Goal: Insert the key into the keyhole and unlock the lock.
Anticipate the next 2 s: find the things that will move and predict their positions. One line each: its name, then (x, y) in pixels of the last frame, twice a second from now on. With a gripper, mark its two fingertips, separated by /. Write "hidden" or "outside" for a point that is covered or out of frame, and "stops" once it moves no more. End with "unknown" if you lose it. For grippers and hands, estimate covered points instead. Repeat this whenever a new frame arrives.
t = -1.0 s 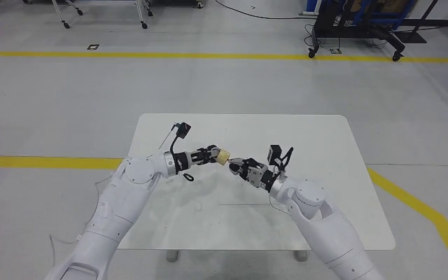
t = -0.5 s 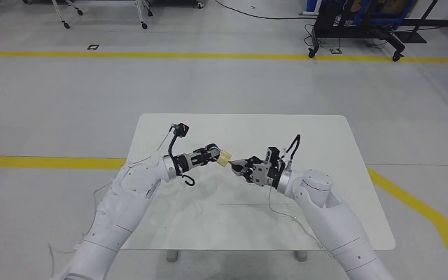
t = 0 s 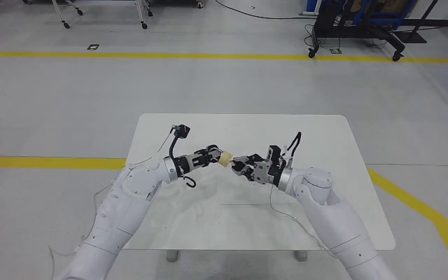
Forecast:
brass padlock: (223, 157) (228, 168) (233, 180) stops
small silver key: (232, 163) (234, 176) (236, 190) stops
robot's left gripper: (222, 151)/(222, 151) (227, 163)/(227, 163) (237, 176)/(237, 176) (225, 169)/(245, 171) (193, 149)/(215, 147)
robot's right gripper: (234, 157)/(233, 163) (268, 138)/(256, 163) (283, 142)/(267, 161) (283, 142)/(267, 161) (337, 134)/(307, 142)

